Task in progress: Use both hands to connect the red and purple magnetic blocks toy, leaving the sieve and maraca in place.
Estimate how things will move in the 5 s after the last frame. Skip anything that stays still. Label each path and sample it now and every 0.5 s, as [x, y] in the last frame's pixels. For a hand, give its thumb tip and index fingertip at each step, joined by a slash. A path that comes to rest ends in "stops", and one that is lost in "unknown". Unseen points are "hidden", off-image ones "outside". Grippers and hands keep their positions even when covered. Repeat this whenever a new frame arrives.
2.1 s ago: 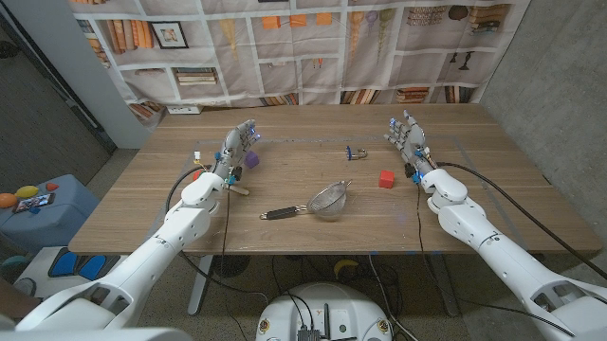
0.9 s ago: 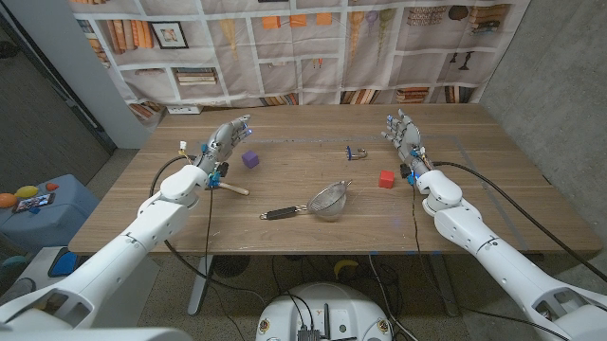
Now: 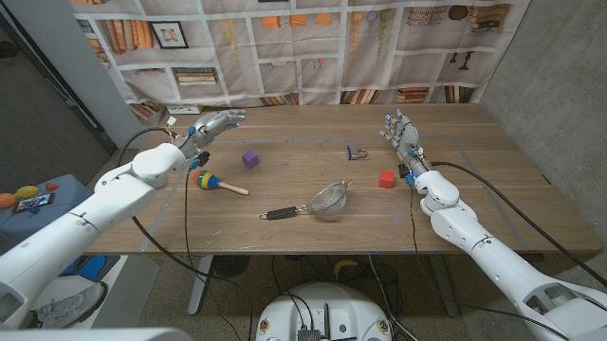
left robot hand: [239, 124]/[246, 112] [238, 126]/[245, 116] [241, 132]/[246, 120] [238, 139]/[248, 123] [236, 145]/[249, 128] [236, 150]/[251, 132] [237, 154]/[252, 136] [239, 158]/[255, 140] [242, 163]/[256, 145] [244, 167]/[257, 149] [247, 167]/[258, 151]

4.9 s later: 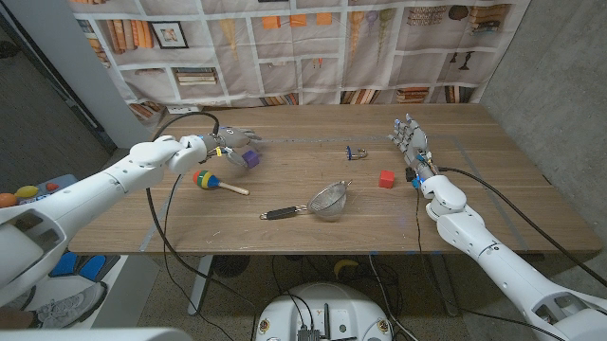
purple magnetic block: [250, 159] [251, 158] [250, 159] [248, 158] [248, 153] [248, 148] [249, 145] [252, 143] [258, 140] [264, 135] [269, 129]
left robot hand: [247, 167]/[258, 152] [247, 166]/[256, 151] [246, 166]/[253, 150] [246, 164]/[251, 148] [246, 159]/[251, 143] [246, 155]/[250, 139] [247, 151]/[251, 136] [253, 149]/[254, 133] [259, 147]/[257, 131] [267, 142]/[262, 126] [273, 136]/[265, 120]
right robot hand: [389, 136]/[396, 120] [389, 136]/[396, 119] [389, 136]/[397, 120] [389, 136]/[397, 120] [390, 134]/[397, 118] [390, 134]/[394, 117] [393, 135]/[393, 118] [400, 136]/[395, 121] [404, 138]/[394, 125] [391, 140]/[394, 129] [386, 148]/[394, 134]

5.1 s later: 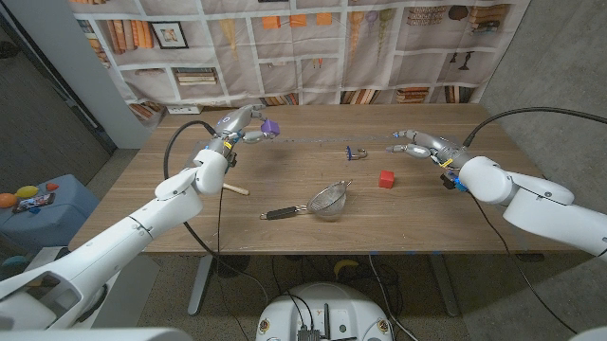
purple magnetic block: [270, 128] [273, 125] [276, 120] [279, 119] [282, 117] [284, 118] [285, 119] [287, 120] [289, 122] stops
left robot hand: [274, 134]/[266, 119] [278, 130]/[268, 115] [282, 126]/[270, 112] [285, 123]/[273, 111] [288, 121]/[275, 111] [289, 120]/[276, 112] [289, 120]/[277, 113] [290, 122]/[279, 115] [292, 123]/[281, 116] stops
right robot hand: [386, 150]/[394, 134] [388, 159]/[391, 140] [386, 167]/[391, 143] [384, 173]/[390, 148] [383, 178]/[390, 153] [382, 181]/[389, 156] [383, 184]/[388, 160] [384, 187]/[387, 164] stops

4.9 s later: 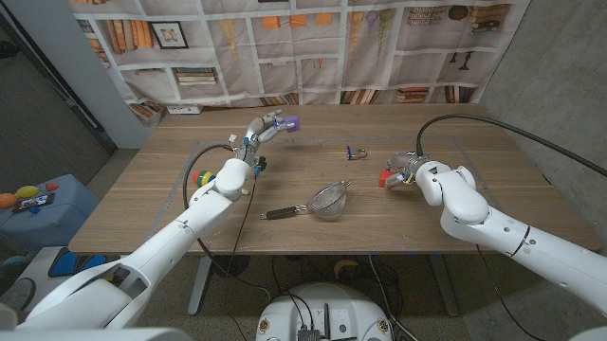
purple magnetic block: [291, 124] [292, 124] [294, 125] [297, 126] [301, 127] [304, 128] [307, 128] [311, 128] [317, 127] [322, 127] [327, 126]
red magnetic block: [386, 179] [386, 179] [387, 178] [385, 171] [384, 163] [381, 156] [378, 149] [376, 144] [371, 138] [365, 132] [361, 128]
left robot hand: [294, 125]/[284, 118] [295, 125]/[285, 119] [297, 126]/[286, 120] [300, 127]/[290, 121] [304, 127]/[294, 122] [306, 128]/[298, 122] [309, 128]/[301, 122] [313, 128]/[304, 122] [318, 127]/[310, 122] [322, 127]/[315, 121] [327, 126]/[319, 120]
right robot hand: [386, 186]/[388, 168] [387, 185]/[388, 168] [388, 183]/[388, 168] [386, 176]/[388, 161] [383, 169]/[388, 154] [380, 163]/[387, 148] [377, 155]/[384, 142] [375, 149]/[383, 137] [370, 143]/[378, 133] [364, 137]/[373, 128] [360, 132]/[368, 124]

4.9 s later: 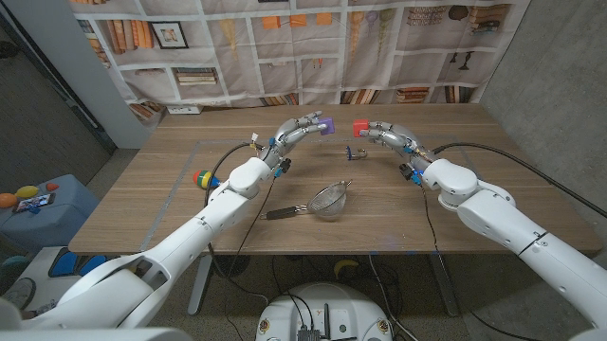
red magnetic block: [361, 128] [358, 127] [355, 126] [353, 125] [353, 125] [353, 125] [352, 126] [352, 127] [352, 128] [351, 127] [346, 127]
robot's left hand: [328, 123] [332, 123] [335, 123] [338, 123] [340, 124] [341, 125] [341, 126] [341, 126] [340, 126] [339, 126] [335, 125]
robot's right hand: [359, 131] [354, 130] [352, 129] [351, 128] [350, 128] [349, 128] [348, 129] [345, 130] [344, 128] [344, 126] [350, 124]

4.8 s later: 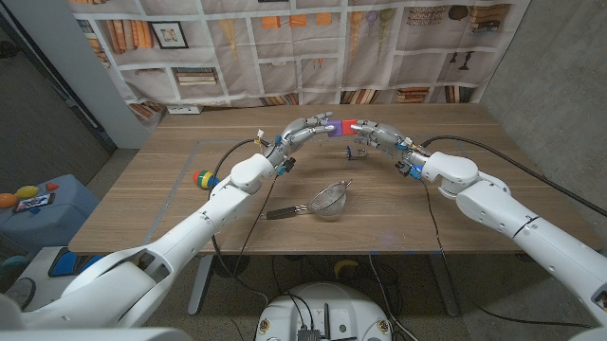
purple magnetic block: [334, 129] [325, 128] [316, 127] [308, 126] [300, 126] [293, 126] [286, 127] [281, 131] [275, 134] [271, 138] [271, 143]
red magnetic block: [349, 127] [340, 127] [332, 127] [323, 128] [314, 129] [306, 131] [298, 134] [291, 139] [284, 143] [278, 146] [277, 152]
left robot hand: [334, 128]/[327, 122] [325, 127]/[318, 121] [317, 126]/[310, 119] [309, 126]/[302, 118] [302, 126]/[295, 117] [295, 127]/[288, 116] [287, 128]/[282, 117] [280, 131]/[278, 119] [274, 133]/[274, 122] [270, 137]/[271, 127] [269, 141]/[271, 132]
right robot hand: [351, 127]/[358, 122] [359, 130]/[362, 119] [366, 133]/[366, 116] [373, 134]/[371, 114] [378, 134]/[379, 114] [383, 133]/[387, 113] [386, 133]/[392, 113] [386, 133]/[392, 114] stops

